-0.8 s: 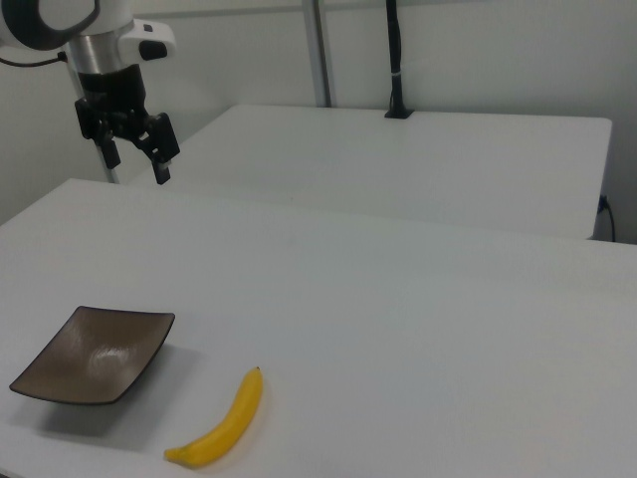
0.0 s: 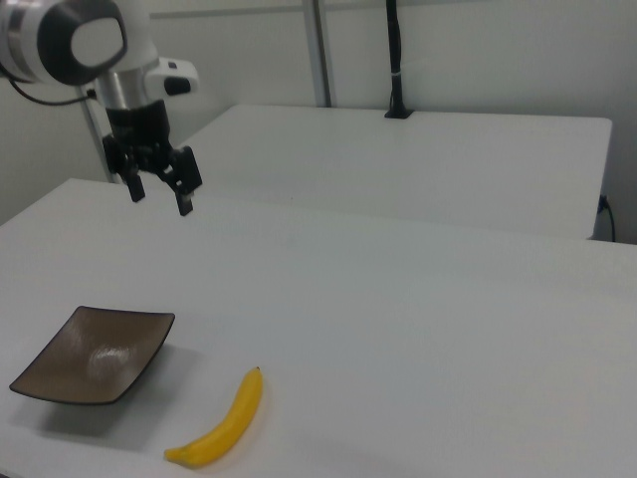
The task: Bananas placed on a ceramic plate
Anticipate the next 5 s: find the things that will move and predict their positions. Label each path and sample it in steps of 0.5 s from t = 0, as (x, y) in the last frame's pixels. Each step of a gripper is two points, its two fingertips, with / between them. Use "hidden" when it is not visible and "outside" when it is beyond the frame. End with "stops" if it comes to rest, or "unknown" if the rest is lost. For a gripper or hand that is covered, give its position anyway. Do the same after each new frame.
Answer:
yellow banana: (227, 430) (227, 430) (227, 430) (227, 430) (227, 430) (227, 430) (224, 416) (220, 395) (186, 309) (149, 288) (113, 279)
gripper: (186, 215)/(143, 203) (209, 308)/(167, 295) (235, 381)/(192, 371) (266, 412)/(220, 401) (264, 429)/(222, 418) (259, 430)/(229, 423) (253, 430)/(237, 427) (250, 406)/(233, 402) (214, 311)/(197, 305) (167, 265)/(150, 259) (132, 276)/(117, 267)

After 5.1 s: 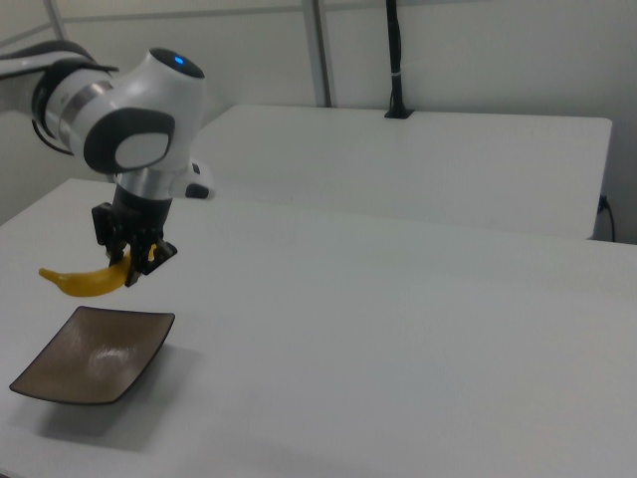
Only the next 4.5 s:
yellow banana: (107, 278) (103, 314) (98, 329) (93, 342) (93, 349) (93, 355) (96, 357) stops
gripper: (130, 285)/(116, 275) (126, 321)/(112, 311) (121, 342)/(107, 333) (113, 348)/(99, 339) (111, 360)/(98, 352) (113, 361)/(96, 350) (129, 338)/(91, 314) (126, 249)/(86, 234) (147, 197)/(105, 186) (196, 189)/(150, 179)

